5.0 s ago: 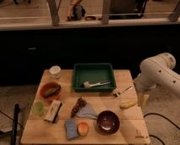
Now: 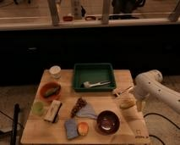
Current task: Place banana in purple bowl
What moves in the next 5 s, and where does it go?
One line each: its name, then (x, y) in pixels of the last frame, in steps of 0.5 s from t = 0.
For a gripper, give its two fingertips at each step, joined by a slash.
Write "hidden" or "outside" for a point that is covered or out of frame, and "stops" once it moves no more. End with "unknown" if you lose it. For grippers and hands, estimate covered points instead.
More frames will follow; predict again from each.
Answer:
yellow banana: (128, 105) (128, 105) (128, 105) (128, 105) (128, 105) (128, 105) (128, 105) (128, 105) (128, 105) (126, 105) (124, 105)
robot's right gripper: (139, 111)/(130, 95) (139, 112)/(130, 96) (140, 113)/(130, 96) (140, 113)/(130, 97) (140, 113)/(131, 97) (140, 113)/(131, 97) (141, 114)/(131, 98) (140, 114)/(131, 98) (136, 111)/(130, 101) (132, 106)/(131, 105) (128, 103)/(127, 102)

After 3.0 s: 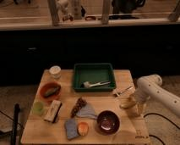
yellow banana: (128, 105) (128, 105) (128, 105) (126, 105) (124, 105) (123, 107) (123, 109) (122, 112) (121, 114) (121, 117) (120, 119)
robot's right gripper: (141, 114)/(131, 98) (140, 114)/(131, 98) (136, 111)/(130, 101) (132, 106)/(131, 105) (128, 103)/(127, 102) (129, 104)/(128, 103) (127, 105)/(126, 104) (128, 108)/(127, 107) (128, 112)/(127, 111) (128, 116)/(127, 115) (127, 119)/(126, 118)

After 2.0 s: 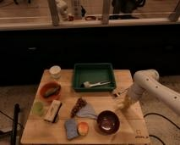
yellow banana: (124, 105) (123, 107) (123, 109) (122, 112) (121, 114) (121, 117) (120, 119) (120, 121) (119, 124) (118, 126) (118, 128)
robot's right gripper: (128, 103)/(127, 102) (129, 104)/(128, 103) (127, 105)/(126, 104) (128, 108)/(127, 107) (128, 112)/(127, 111) (128, 116)/(127, 115) (127, 119)/(126, 118) (125, 120)/(124, 119) (124, 123)/(123, 122) (123, 124)/(122, 123) (122, 126)/(121, 125)

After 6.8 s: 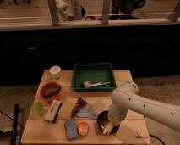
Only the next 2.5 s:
yellow banana: (109, 128) (106, 126) (105, 126) (105, 125) stops
robot's right gripper: (113, 123)/(112, 122) (110, 122)/(109, 122) (109, 122)/(108, 121) (109, 121)/(107, 120) (114, 124)/(101, 117) (118, 126)/(98, 114)

